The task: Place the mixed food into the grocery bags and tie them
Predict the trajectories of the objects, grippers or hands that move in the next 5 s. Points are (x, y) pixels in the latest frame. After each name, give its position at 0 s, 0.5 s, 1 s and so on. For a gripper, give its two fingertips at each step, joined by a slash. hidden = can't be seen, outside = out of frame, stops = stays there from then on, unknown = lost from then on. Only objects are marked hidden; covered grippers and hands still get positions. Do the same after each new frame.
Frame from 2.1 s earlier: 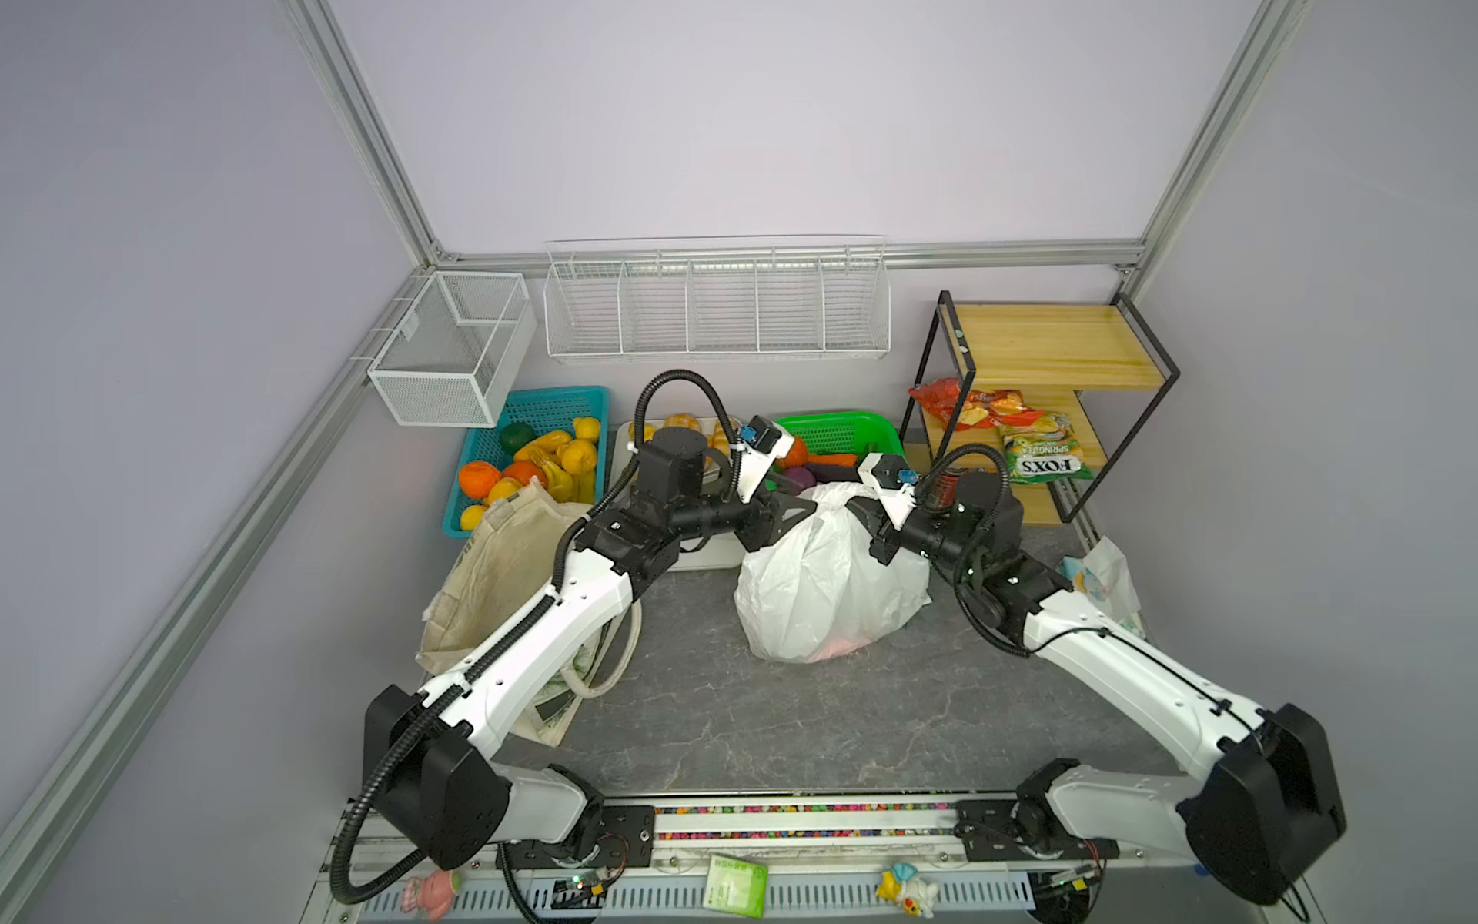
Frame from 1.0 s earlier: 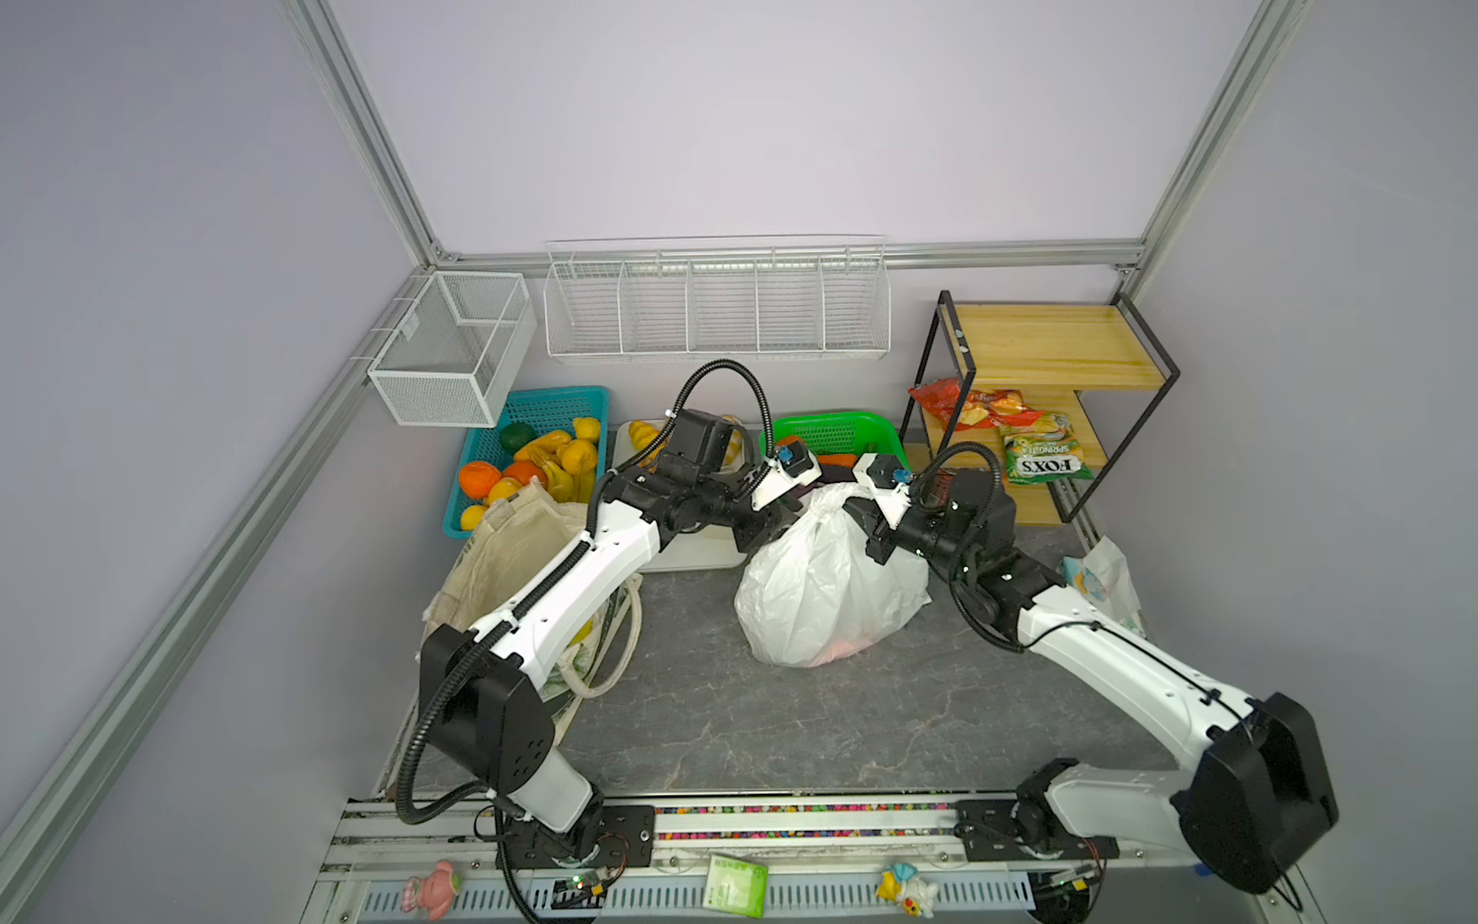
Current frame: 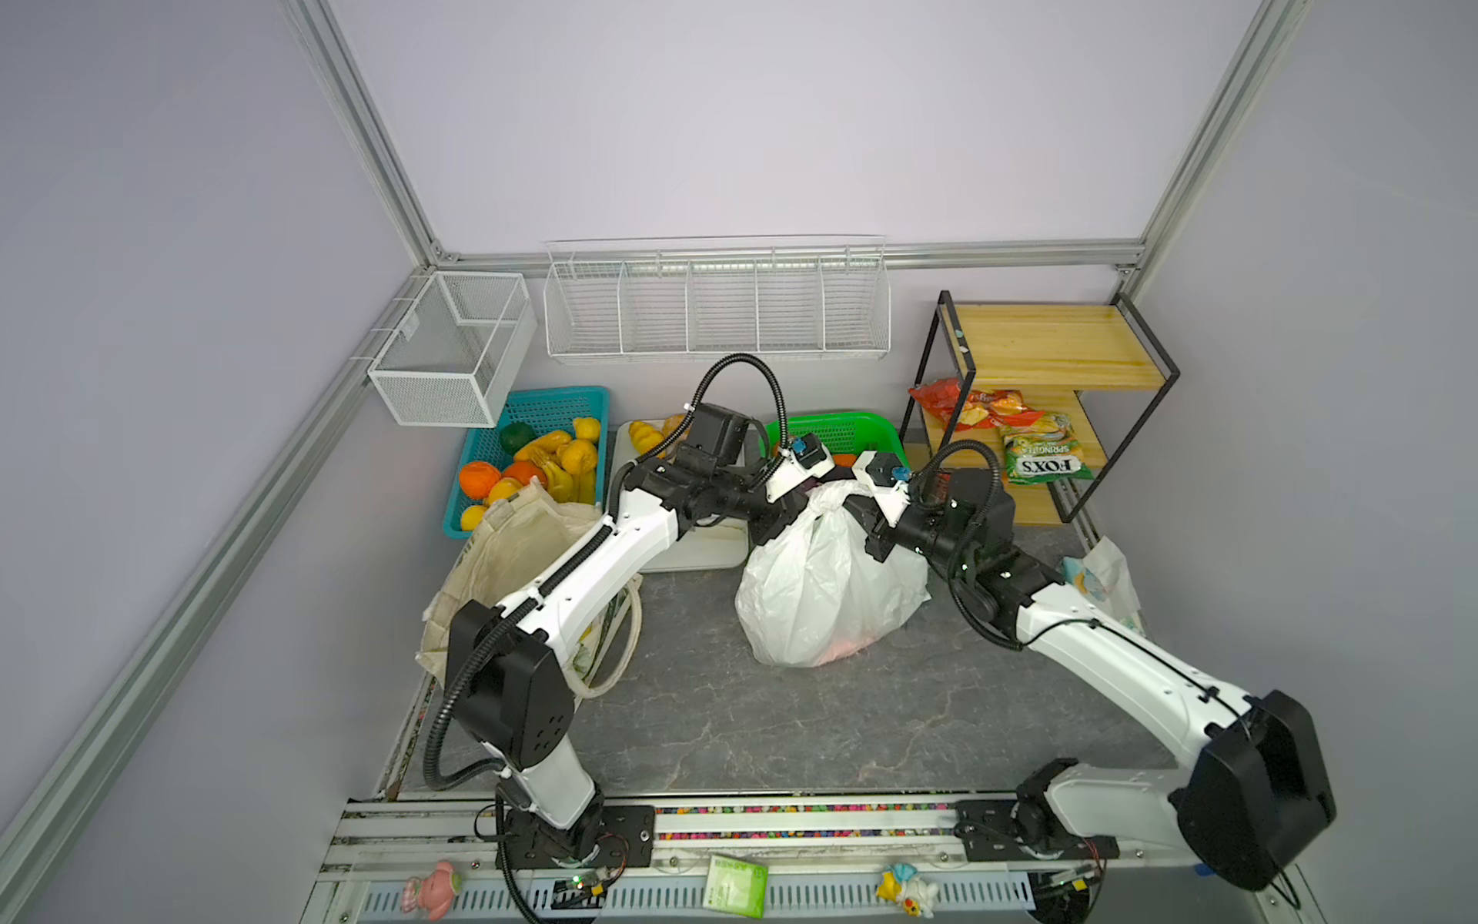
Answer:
robot's right gripper: (832, 492)/(833, 491) (834, 501)/(846, 485) (862, 533)/(886, 507) (852, 507)/(869, 487) (863, 507)/(864, 505) (869, 530)/(885, 515) (870, 545)/(880, 535) (879, 559)/(893, 545) (850, 533)/(869, 517) (852, 507)/(866, 492) (852, 510)/(859, 501)

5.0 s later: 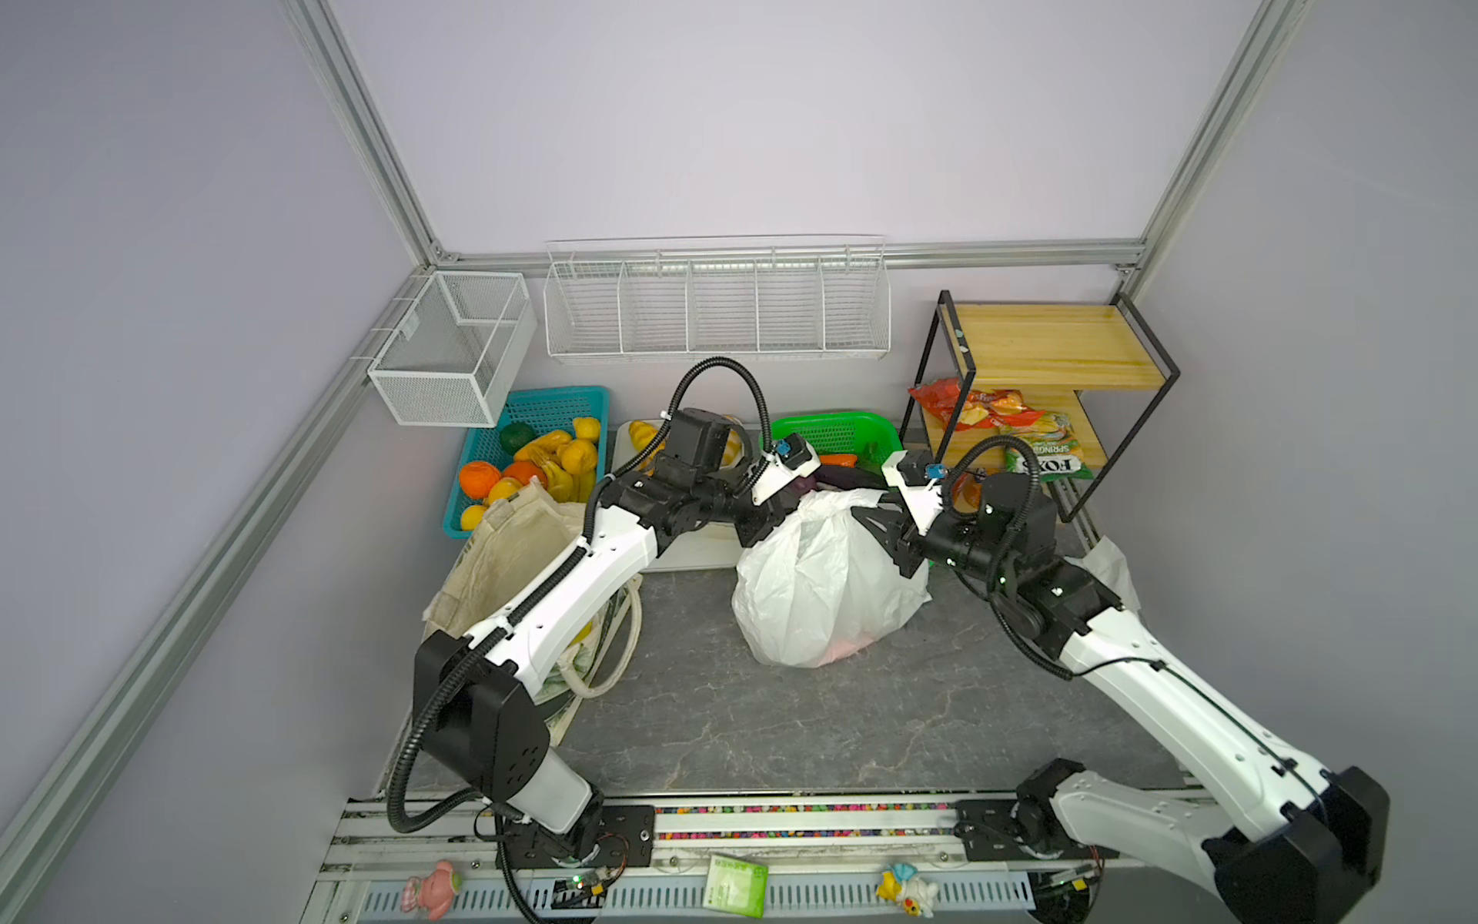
white plastic bag: (827, 580) (830, 583) (830, 583) (830, 583) (831, 584) (833, 586) (836, 590) (839, 601) (843, 617) stops
robot's left gripper: (806, 507)/(807, 508) (806, 507)/(807, 508) (805, 506)/(806, 508) (803, 503)/(804, 504) (789, 493)/(790, 494) (768, 488)/(769, 489) (734, 512)/(735, 513) (702, 504)/(703, 505) (716, 508)/(743, 518) (749, 526)/(789, 542) (782, 531)/(784, 531)
robot's right gripper: (852, 510)/(859, 501) (852, 523)/(856, 519) (865, 532)/(868, 529) (868, 531)/(869, 530) (877, 538)/(878, 537) (903, 553)/(904, 553) (916, 572)/(917, 572) (935, 600)/(936, 600) stops

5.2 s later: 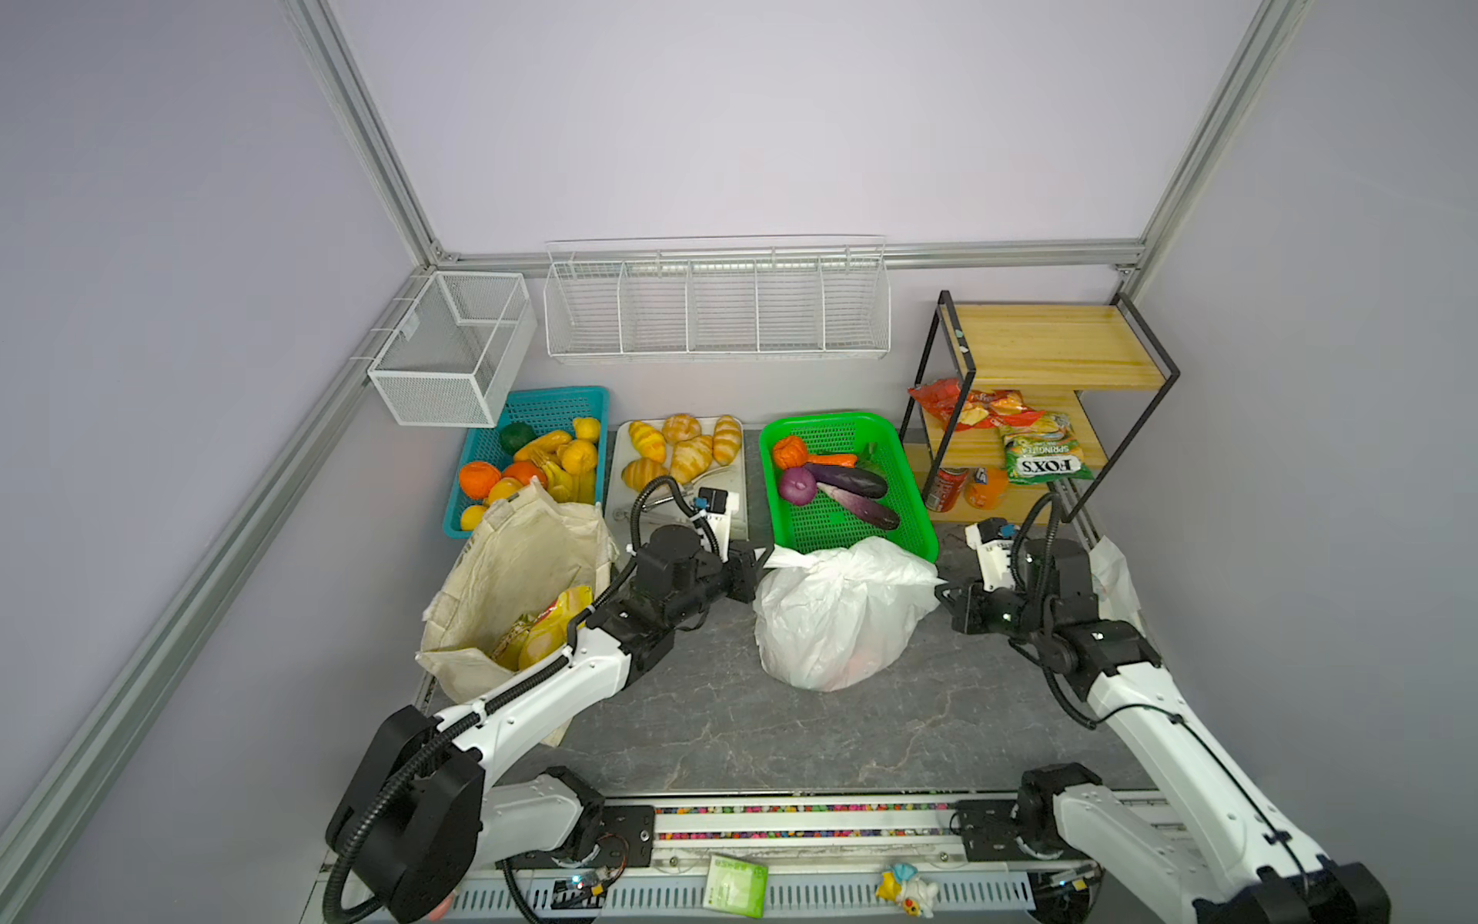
white plastic bag: (841, 612) (841, 619) (841, 622) (842, 626) (844, 620) (802, 543) (713, 441) (559, 431) (496, 450) (536, 474) (603, 489)
beige canvas tote bag: (524, 610) (524, 610) (524, 610) (524, 610) (524, 610) (524, 610) (524, 610) (524, 610) (524, 610) (530, 613) (580, 624)
robot's left gripper: (767, 543)/(768, 544) (746, 562)/(747, 562) (718, 514)/(764, 532) (830, 540)/(865, 596) (845, 592)/(854, 610) (834, 554)/(835, 556) (685, 405)/(688, 406) (531, 409)/(534, 409) (482, 440)/(485, 439) (498, 446)/(501, 446) (573, 460)/(576, 460)
robot's right gripper: (939, 591)/(940, 591) (947, 610)/(947, 611) (945, 571)/(985, 566) (964, 537)/(1019, 536) (961, 541)/(1016, 541) (973, 536)/(1030, 539) (921, 503)/(969, 497) (717, 562)/(757, 536) (612, 589)/(648, 579) (597, 595)/(606, 594) (648, 601)/(649, 601)

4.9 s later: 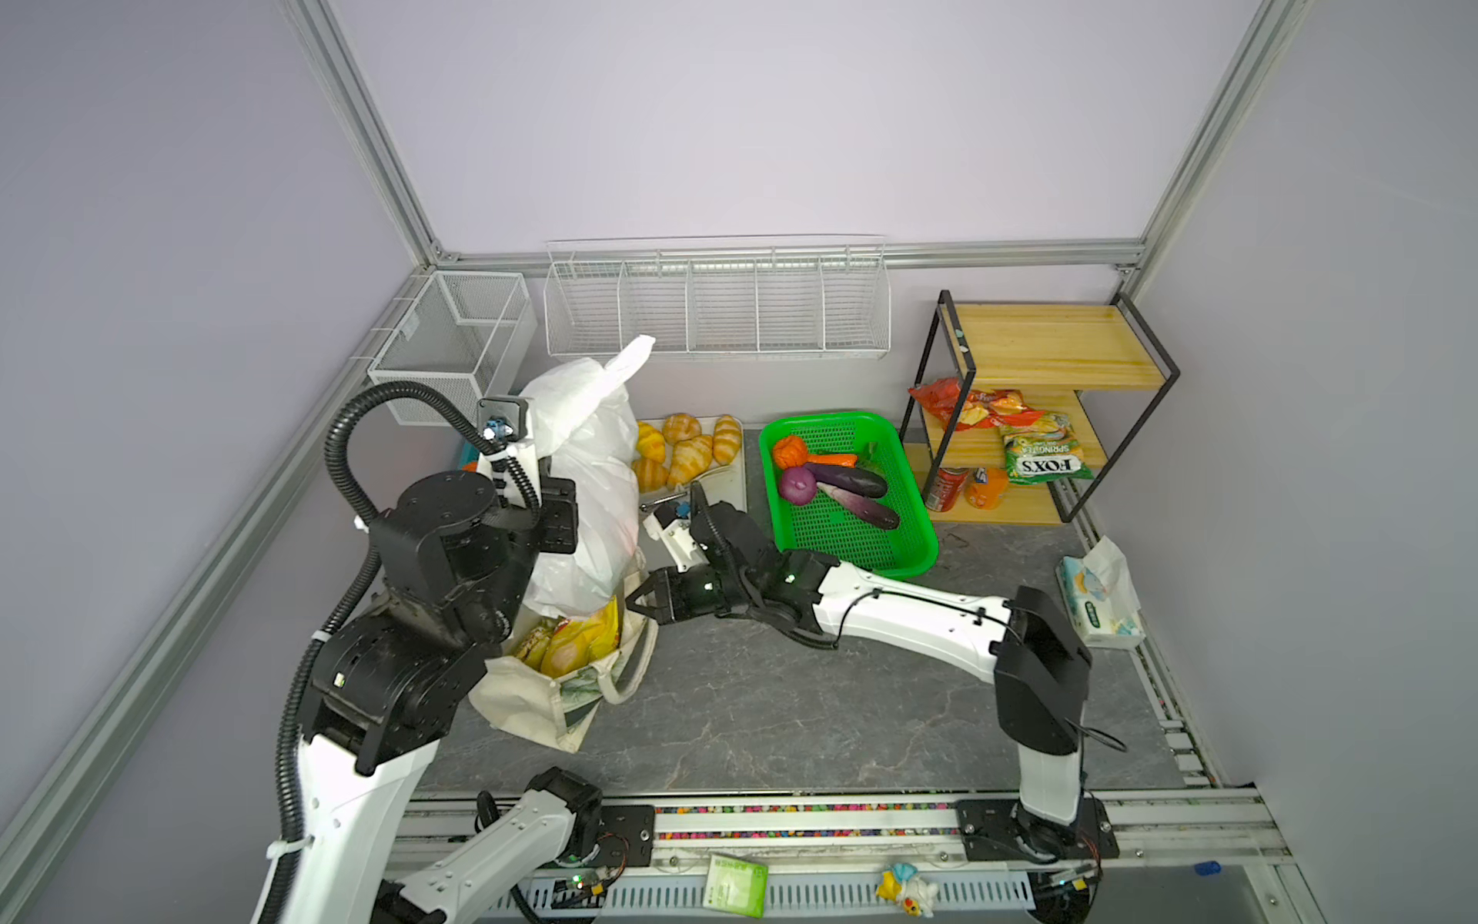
white plastic bag: (573, 485) (667, 503) (686, 536) (693, 544) (706, 547) (705, 550) (703, 551) (708, 560) (712, 572) stops
beige canvas tote bag: (550, 626) (649, 620) (684, 612) (686, 611) (690, 610) (693, 608) (695, 608) (700, 606) stops
robot's left gripper: (543, 455)/(546, 456) (642, 468)/(644, 469) (664, 499)/(666, 500) (657, 530)/(658, 531) (696, 557)/(699, 558) (688, 548)/(717, 565) (711, 475)/(753, 499) (706, 539)/(735, 554) (709, 555)/(741, 568) (699, 537)/(743, 551) (659, 581)/(700, 591)
robot's right gripper: (627, 602)/(628, 602) (724, 588)/(725, 587) (752, 592)/(753, 591) (756, 588)/(758, 587) (760, 583)/(762, 583) (763, 578)/(764, 578) (762, 577)/(763, 577) (773, 579)/(774, 579) (769, 570)/(770, 570) stops

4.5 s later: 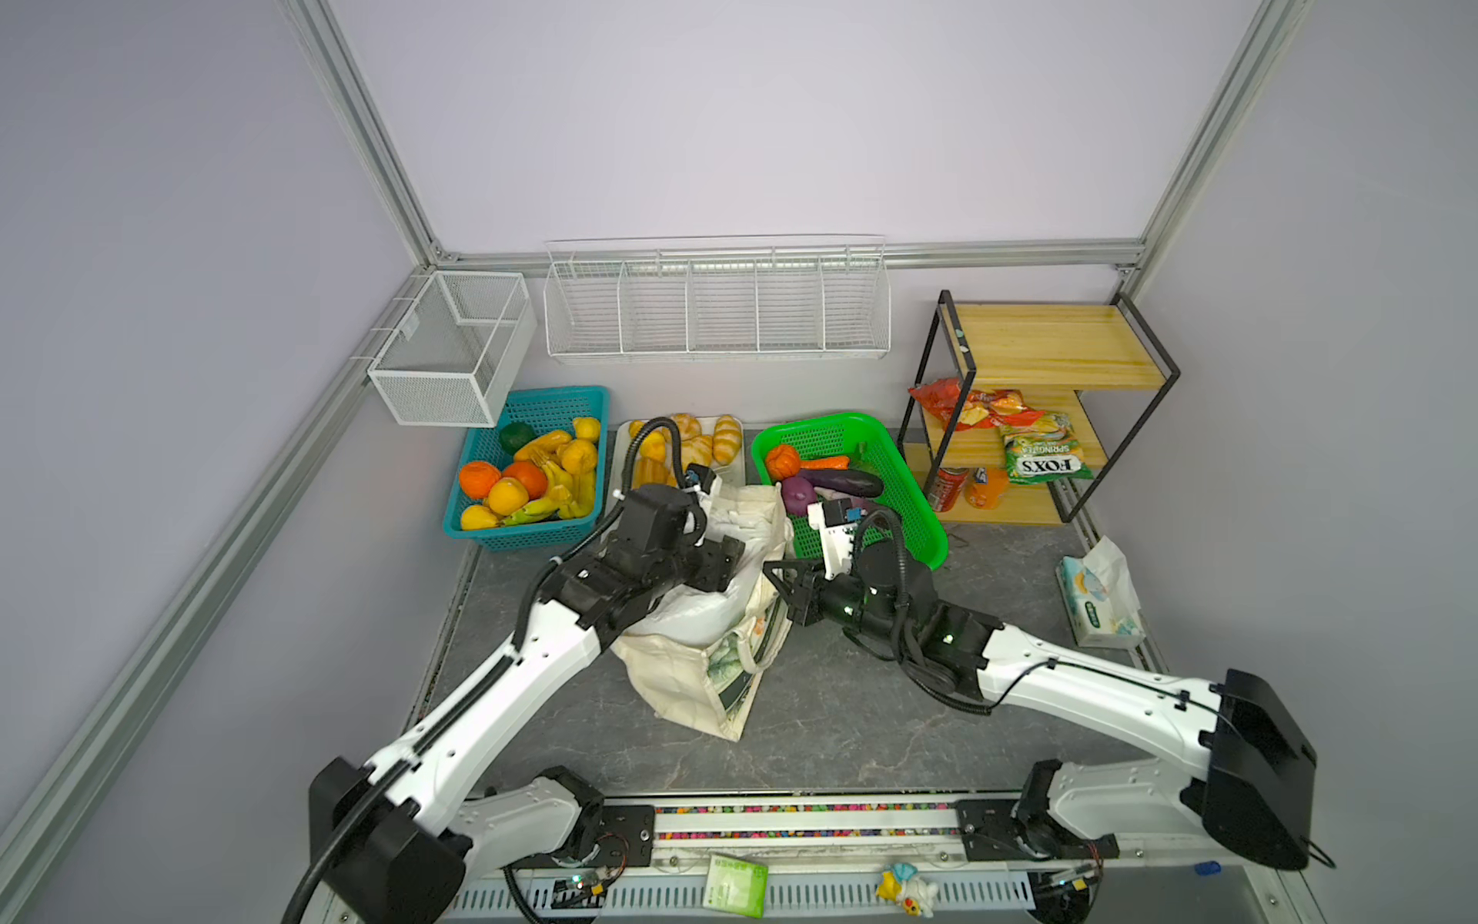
robot's left gripper: (696, 533)/(741, 548) (658, 587)/(698, 597) (704, 604)/(725, 609) (717, 597)/(748, 604) (659, 535)/(706, 545) (599, 549)/(653, 552) (549, 540)/(617, 528) (471, 550)/(537, 515) (532, 572)/(589, 552) (547, 560)/(603, 545) (546, 556)/(602, 542)
robot's right gripper: (764, 565)/(766, 565) (769, 564)/(770, 564) (767, 563)/(769, 563) (774, 568)/(775, 567) (782, 562)/(807, 553) (833, 543)/(892, 521) (952, 527)/(1016, 526) (990, 550)/(1051, 559) (983, 557)/(1038, 563) (972, 554)/(1024, 558) (970, 551)/(1020, 555)

